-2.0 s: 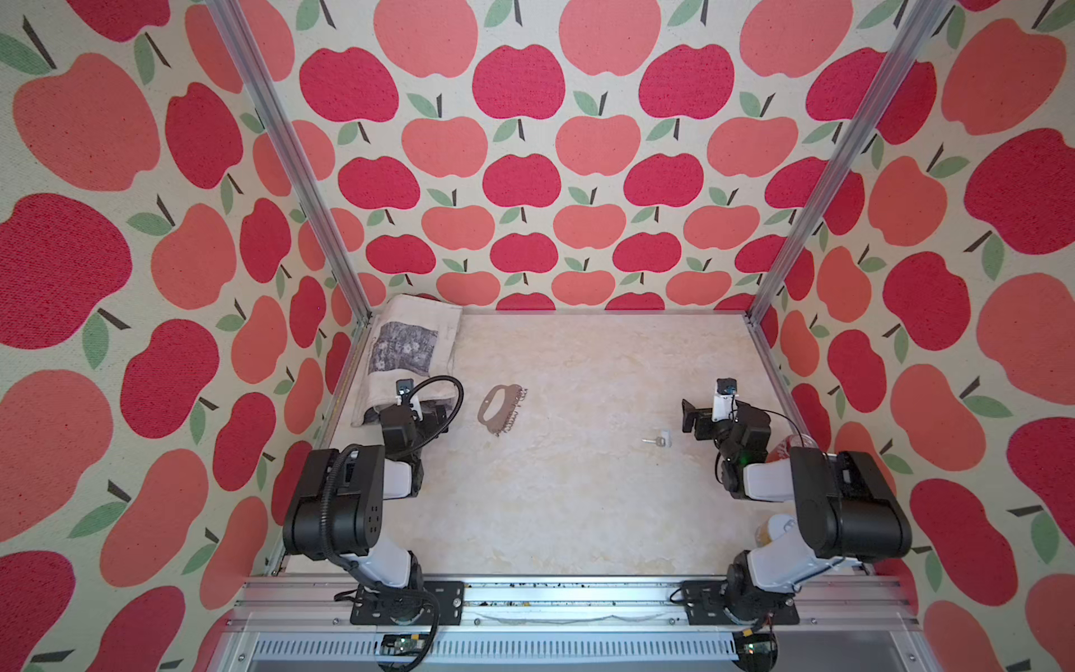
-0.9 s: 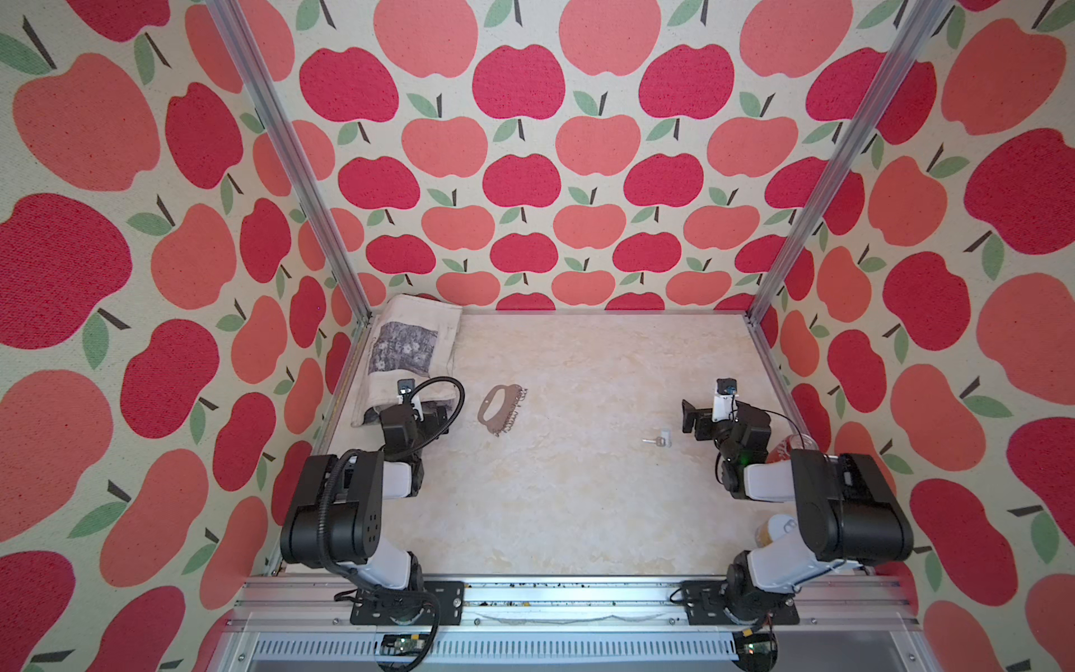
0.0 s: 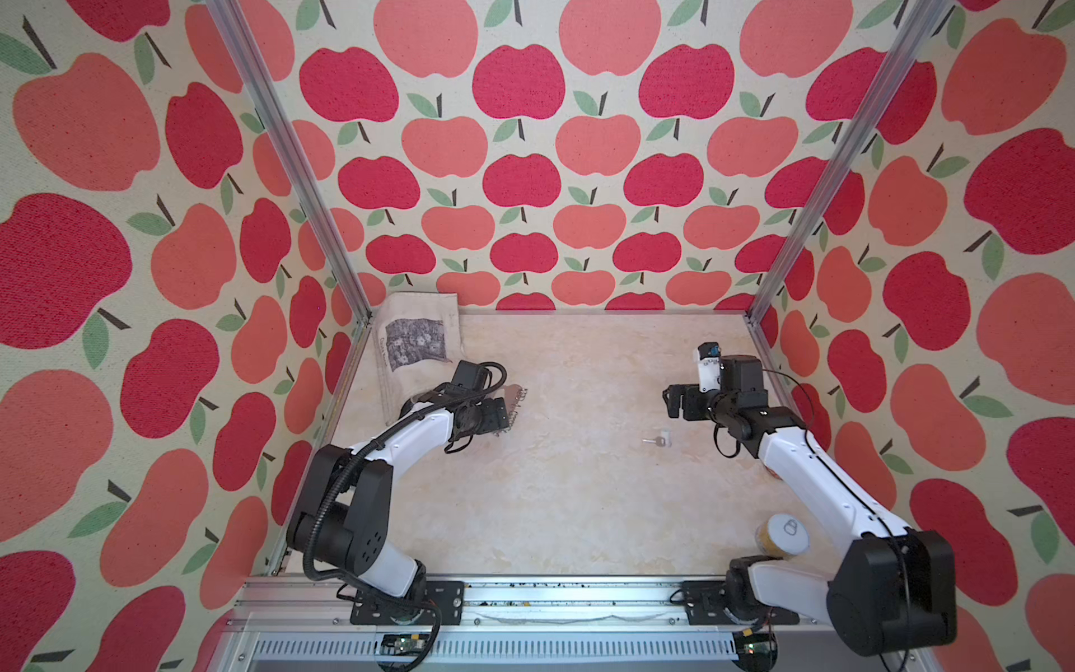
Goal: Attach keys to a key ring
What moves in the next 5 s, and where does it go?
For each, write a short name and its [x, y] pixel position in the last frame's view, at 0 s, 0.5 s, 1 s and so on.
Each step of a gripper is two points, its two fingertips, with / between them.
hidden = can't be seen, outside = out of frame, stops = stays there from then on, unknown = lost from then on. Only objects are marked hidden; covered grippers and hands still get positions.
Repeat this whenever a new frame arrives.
metal key holder plate with rings: [501, 408] [501, 408] [501, 408] [501, 408] [505, 415] [516, 433] [531, 450] hidden hidden hidden hidden
robot's left gripper: [467, 427]/[503, 418] [463, 424]/[489, 410] [470, 424]/[494, 415] [469, 425]/[493, 415] [471, 429]/[493, 420] [499, 456]/[522, 450] [524, 474]/[547, 473] [528, 440]/[546, 442] [533, 444]/[546, 446] [532, 448]/[535, 449] [532, 432]/[534, 432]
robot's right gripper: [666, 393]/[705, 393] [654, 396]/[693, 394] [653, 396]/[692, 394] [654, 398]/[693, 396] [655, 400]/[694, 398] [655, 404]/[694, 401] [655, 403]/[694, 400] [645, 402]/[683, 397] stops

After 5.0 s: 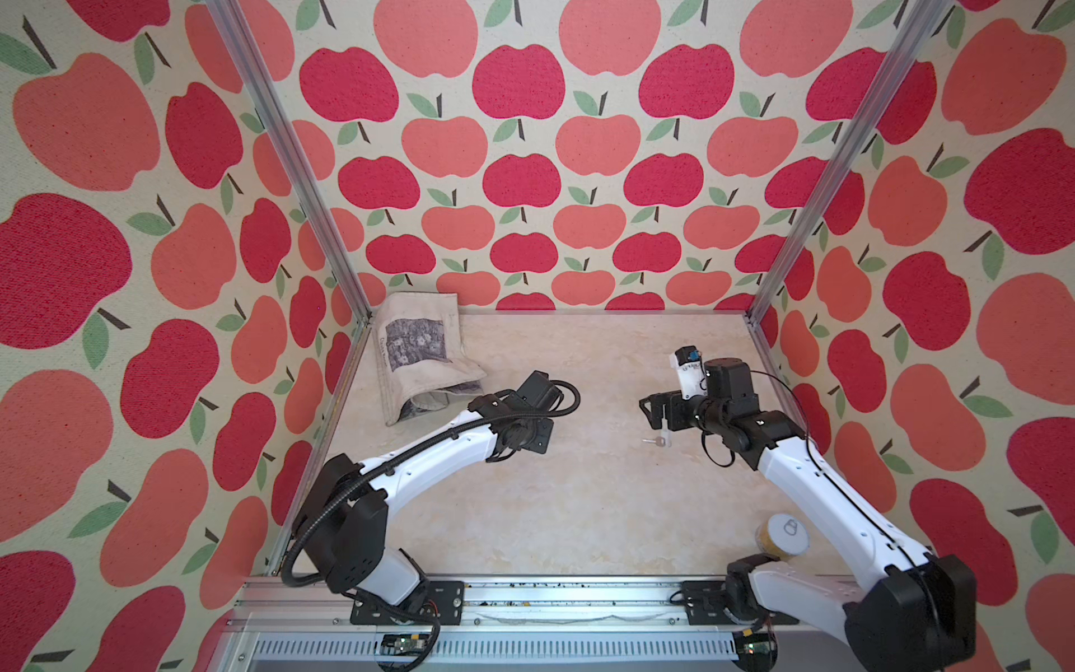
metal key holder plate with rings: hidden [549, 443] [578, 430] [598, 413] [591, 420] [587, 430] [574, 436] [582, 435] [581, 437] stops
robot's left gripper: [532, 432]/[534, 432] [546, 411]/[547, 412] [570, 408]/[571, 409] [588, 404]/[588, 405] [587, 408]/[587, 409] [576, 420]/[577, 422] stops
robot's right gripper: [641, 402]/[678, 397] [628, 395]/[658, 377] [611, 411]/[625, 375] [602, 411]/[605, 387] [591, 411]/[591, 395] [594, 415]/[594, 400] [589, 421]/[589, 407] [583, 423]/[583, 412] stops

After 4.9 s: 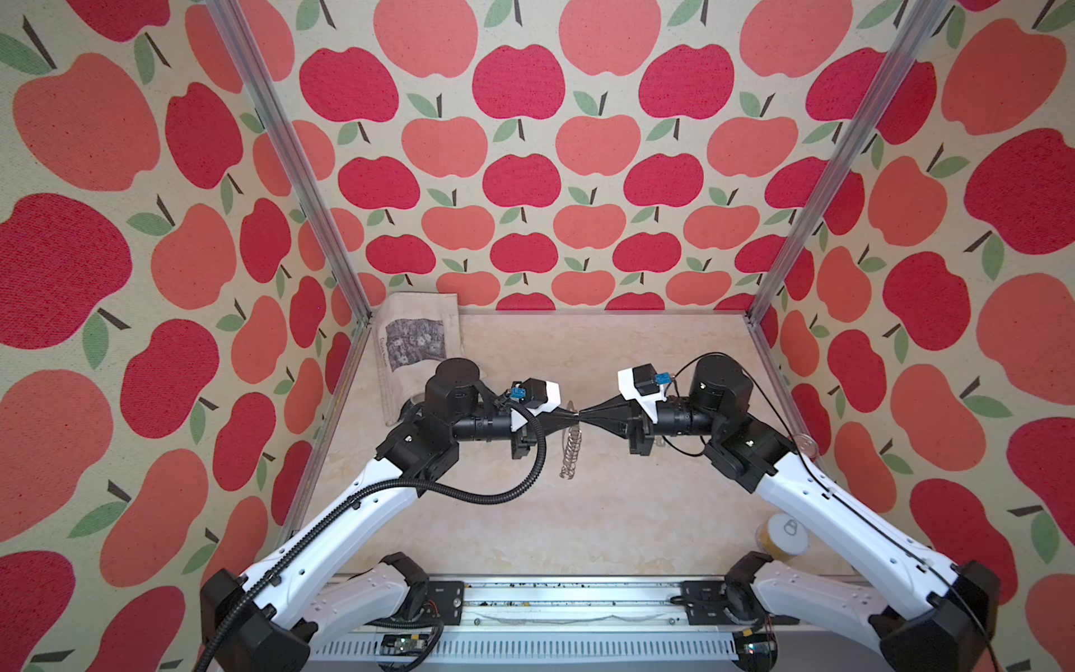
robot's right gripper: [581, 414]/[581, 414] [585, 413]/[585, 413] [584, 416]/[584, 416] [584, 416]/[584, 416] [584, 416]/[584, 416] [605, 417]/[609, 390] [609, 417]/[610, 389] [603, 420]/[605, 392] [616, 402]/[637, 392] [642, 435]/[671, 446] [638, 427]/[665, 437]

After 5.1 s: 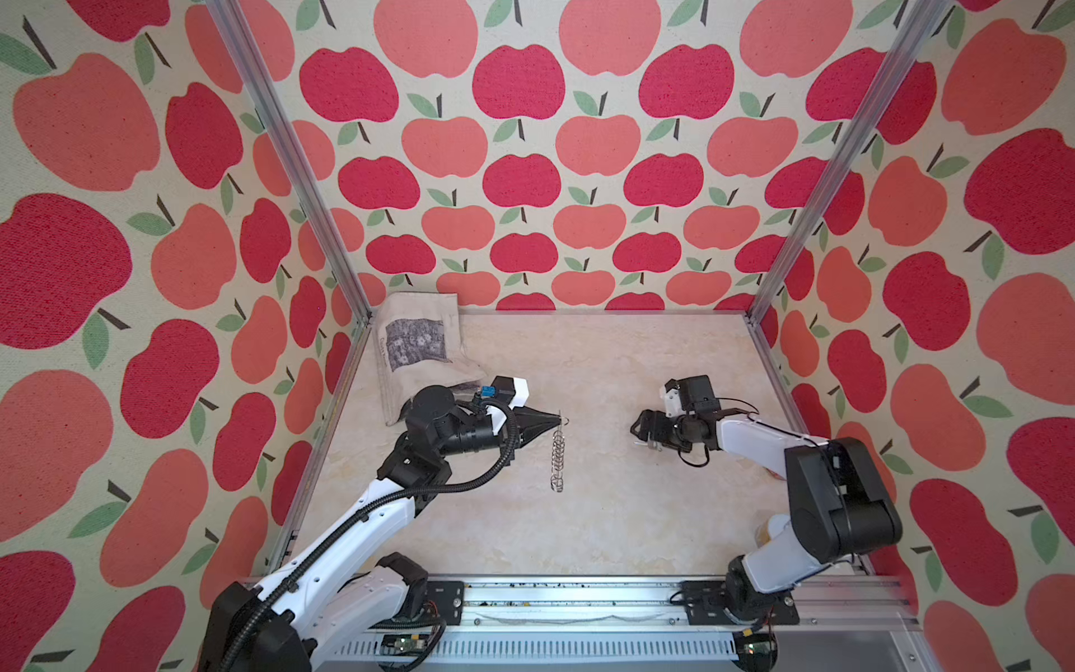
robot's right gripper: [632, 428]/[658, 438] [613, 439]/[638, 449] [605, 453]/[629, 461] [611, 462]/[629, 453] [613, 466]/[624, 457] [613, 467]/[621, 460] [614, 466]/[618, 462] [615, 446]/[615, 446] [601, 440]/[601, 440] [582, 484]/[586, 481] [581, 487]/[591, 477]

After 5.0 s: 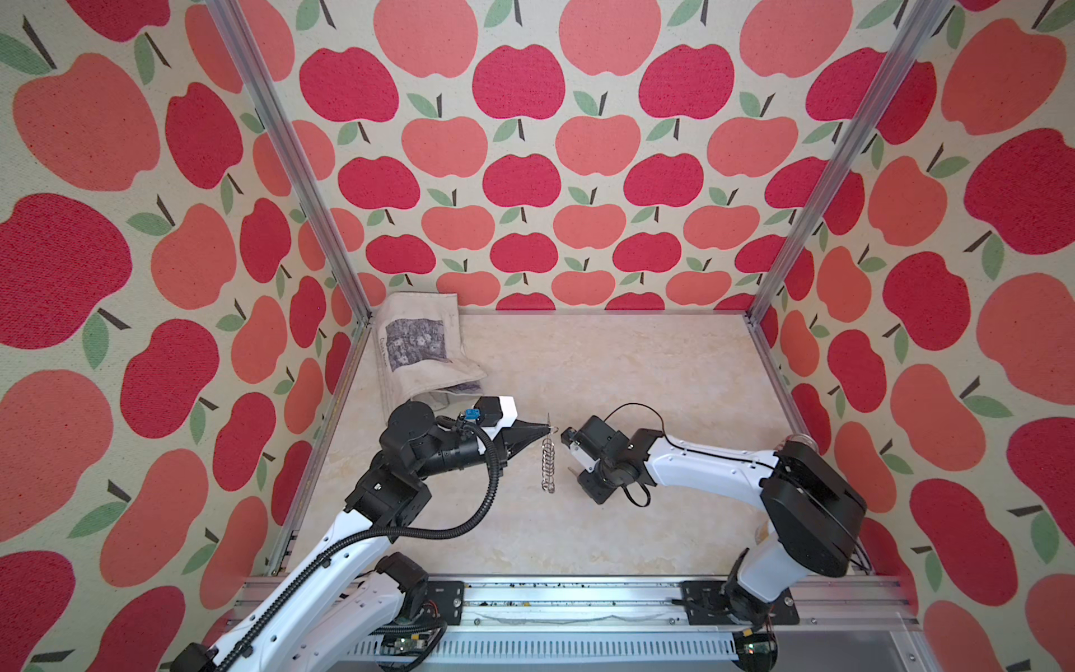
metal key holder plate with rings: [548, 454] [544, 455] [543, 455] [543, 455] [544, 455] [550, 450] [559, 441] [566, 433] [575, 422] stops
robot's left gripper: [548, 428]/[548, 429] [544, 430]/[544, 431] [543, 431]/[543, 432] [542, 431]/[542, 433] [542, 432]/[542, 433] [543, 431]/[543, 432] [555, 419]/[555, 420] [567, 405]/[567, 407] [577, 393]/[577, 394] [578, 385]/[578, 386] [575, 384]/[576, 385]
robot's right gripper: [581, 487]/[591, 477] [577, 491]/[585, 480] [578, 489]/[584, 481] [577, 488]/[581, 483] [581, 482]/[581, 482] [593, 451]/[593, 451] [601, 431]/[601, 431] [616, 404]/[616, 404] [615, 401]/[615, 401] [603, 400]/[603, 400] [599, 392]/[599, 392]

